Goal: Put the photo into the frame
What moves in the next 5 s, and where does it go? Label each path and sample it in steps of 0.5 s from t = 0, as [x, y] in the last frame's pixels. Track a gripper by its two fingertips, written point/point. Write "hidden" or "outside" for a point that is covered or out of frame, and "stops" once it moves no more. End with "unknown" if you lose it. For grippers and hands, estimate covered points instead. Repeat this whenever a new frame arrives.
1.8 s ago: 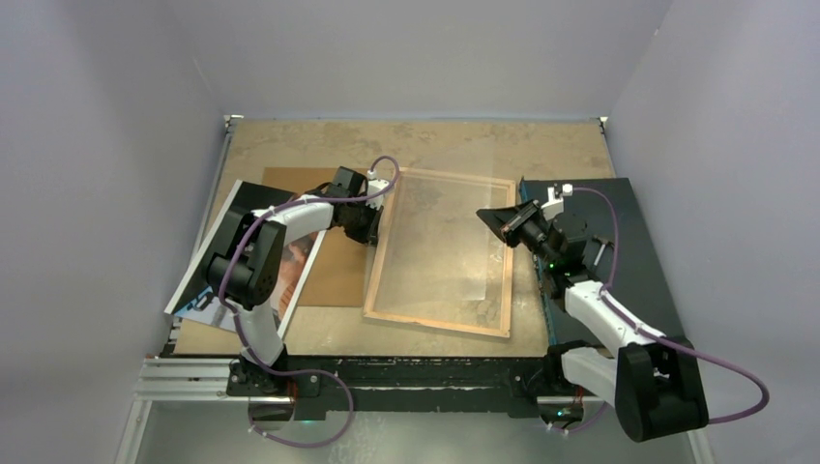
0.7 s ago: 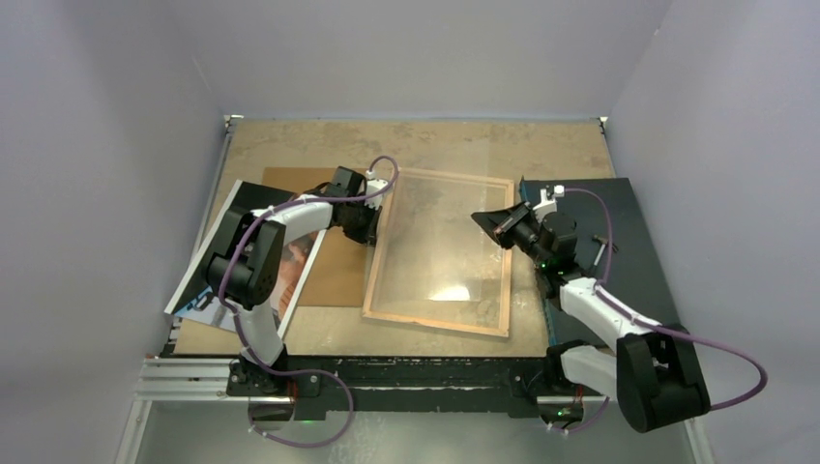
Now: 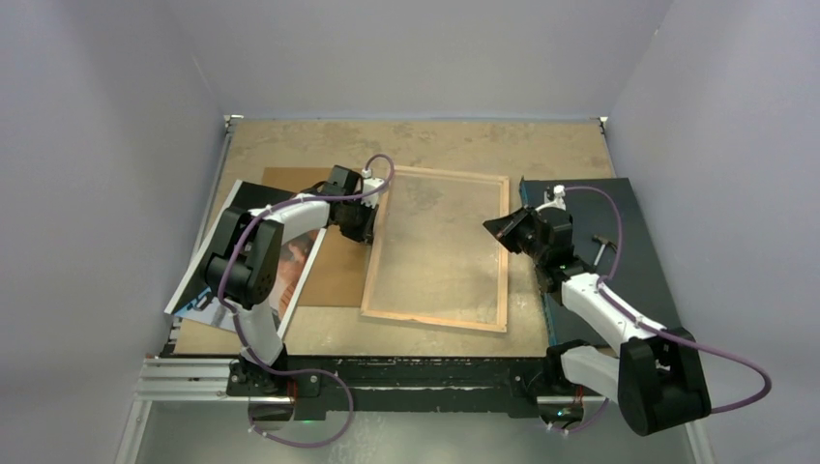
robot's right gripper: [483, 224]/[483, 224] [473, 234]/[488, 247] [469, 236]/[498, 251] [465, 239]/[498, 249] [466, 237]/[500, 246] [470, 237]/[505, 246] [474, 238]/[509, 247] [475, 246]/[509, 255] [472, 252]/[504, 261] [474, 247]/[508, 258] [479, 256]/[512, 268]

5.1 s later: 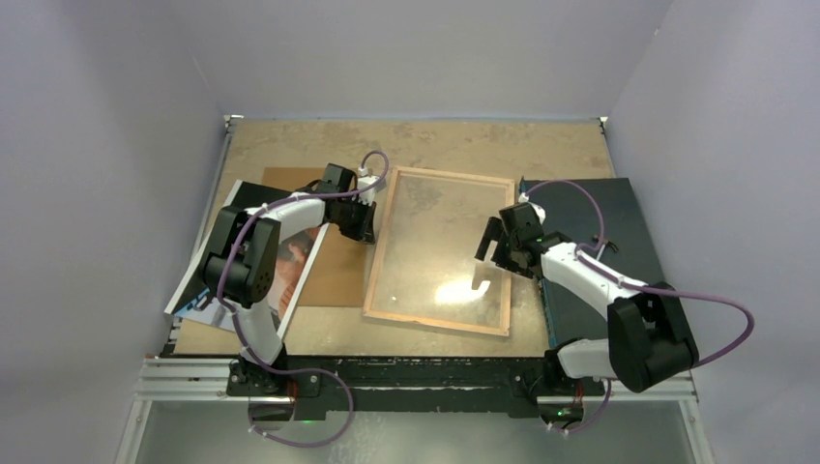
robot's right gripper: [479, 256]/[511, 268] [477, 256]/[509, 268] [475, 257]/[506, 270] [472, 256]/[502, 268] [470, 253]/[500, 264] [467, 253]/[497, 263] [461, 263]/[493, 270] [448, 260]/[478, 267] [458, 297]/[465, 298] [456, 327]/[461, 327] [456, 324]/[460, 325]

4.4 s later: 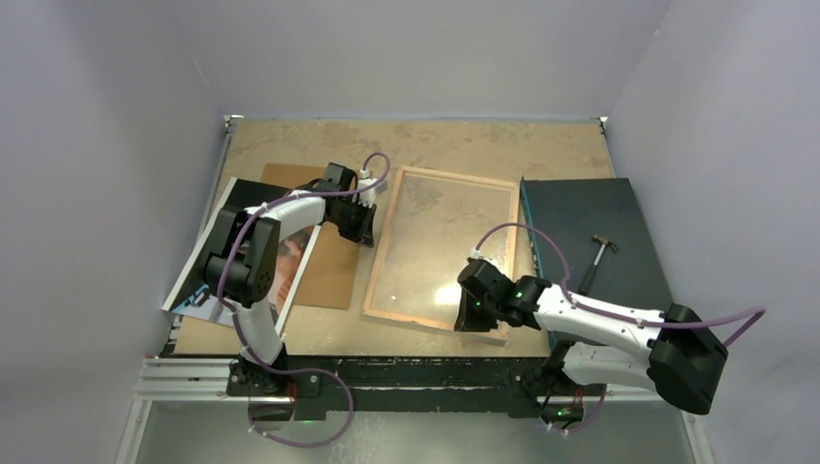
robot's left gripper: [372, 244]/[373, 244] [372, 244]/[373, 244] [372, 244]/[374, 244] [373, 244]/[374, 244] [373, 244]/[374, 244] [373, 243]/[375, 244] [350, 211]/[352, 212] [202, 191]/[213, 194] [190, 226]/[197, 229] [202, 238]/[205, 239] [210, 245]/[213, 245]
robot's right gripper: [456, 327]/[461, 327] [456, 324]/[460, 325] [454, 321]/[458, 321] [455, 320]/[459, 320] [454, 316]/[461, 317] [487, 228]/[496, 232] [431, 189]/[453, 194] [331, 219]/[359, 219] [328, 228]/[355, 228] [321, 237]/[348, 238] [314, 238]/[341, 241]

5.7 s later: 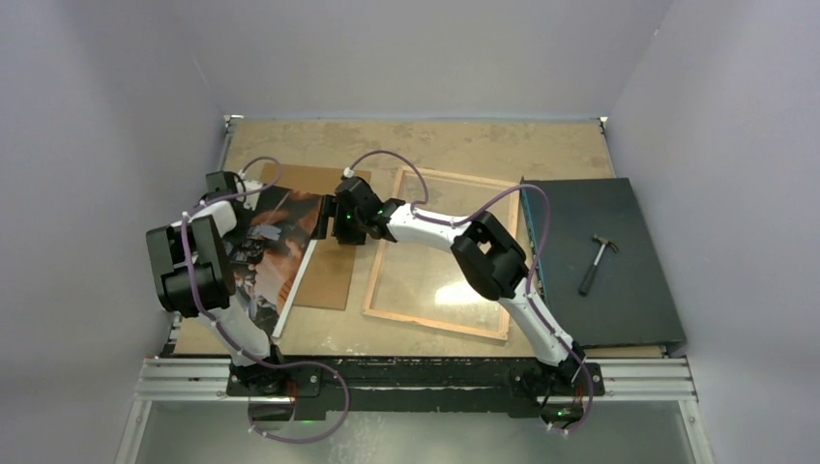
white-bordered photo print: [254, 256] [257, 256] [260, 256] [270, 259] [279, 262] stops
robot's left gripper: [237, 243]/[239, 243] [242, 235]/[244, 235] [204, 245]/[208, 245] [217, 248]/[220, 248] [235, 256]/[237, 257] [218, 250]/[221, 250] [212, 248]/[215, 248] [227, 249]/[229, 250] stops
robot's right gripper: [314, 238]/[339, 242] [316, 236]/[342, 241] [317, 236]/[342, 241] [317, 236]/[342, 241] [319, 236]/[344, 242] [322, 235]/[347, 242] [322, 235]/[347, 242] [322, 235]/[347, 243] [322, 233]/[346, 243] [331, 241]/[358, 248] [329, 246]/[356, 253]

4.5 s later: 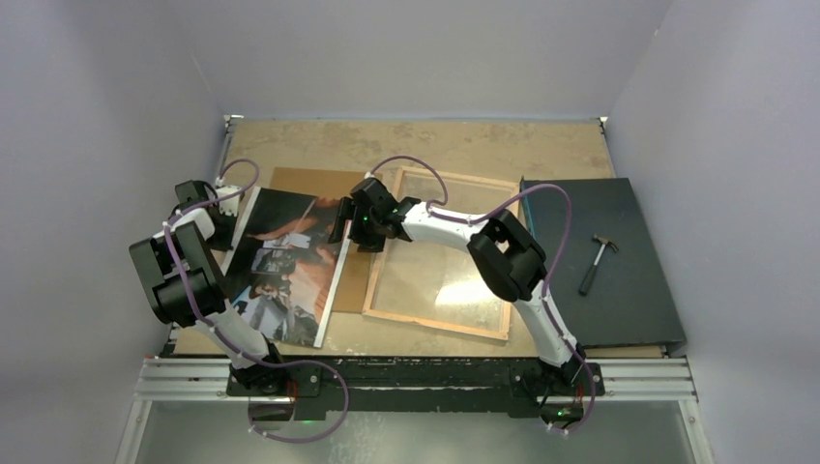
robot's right gripper: [332, 241]/[359, 249] [328, 246]/[356, 253] [318, 242]/[343, 254] [307, 240]/[329, 252] [325, 242]/[344, 253] [331, 219]/[357, 229] [346, 218]/[373, 227] [341, 212]/[367, 221] [339, 218]/[362, 229] [341, 221]/[359, 229] [337, 215]/[354, 221]

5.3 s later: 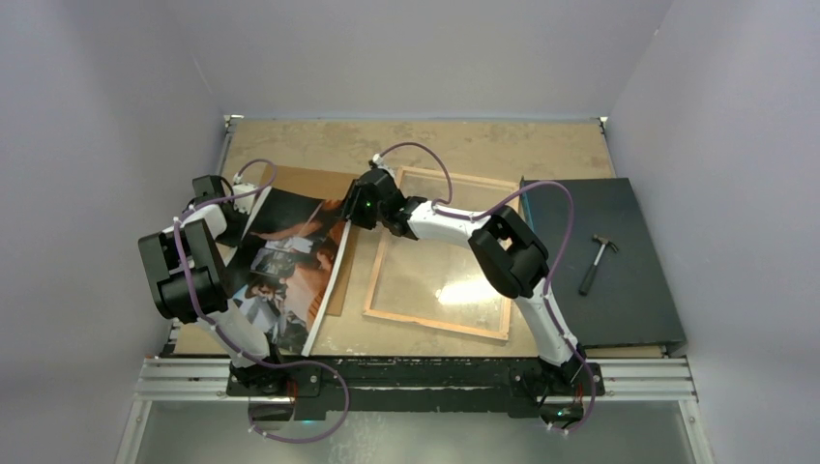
white-bordered photo print: [286, 268] [289, 266] [297, 247] [307, 221] [317, 196] [321, 195] [332, 194] [329, 202] [316, 223] stops
robot's left gripper: [237, 246]/[238, 247] [246, 239]/[255, 241] [285, 189]/[307, 201] [326, 205]/[345, 222] [323, 211]/[326, 213] [323, 201]/[325, 202] [334, 182]/[336, 183] [332, 184]/[333, 185] [329, 217]/[330, 219] stops
robot's right gripper: [335, 215]/[346, 219] [338, 215]/[338, 215] [332, 166]/[332, 166] [355, 133]/[355, 133] [357, 137]/[357, 137] [359, 137]/[384, 161] [403, 127]/[427, 135] [410, 168]/[436, 155] [377, 198]/[388, 162] [375, 214]/[378, 180] [372, 212]/[372, 192]

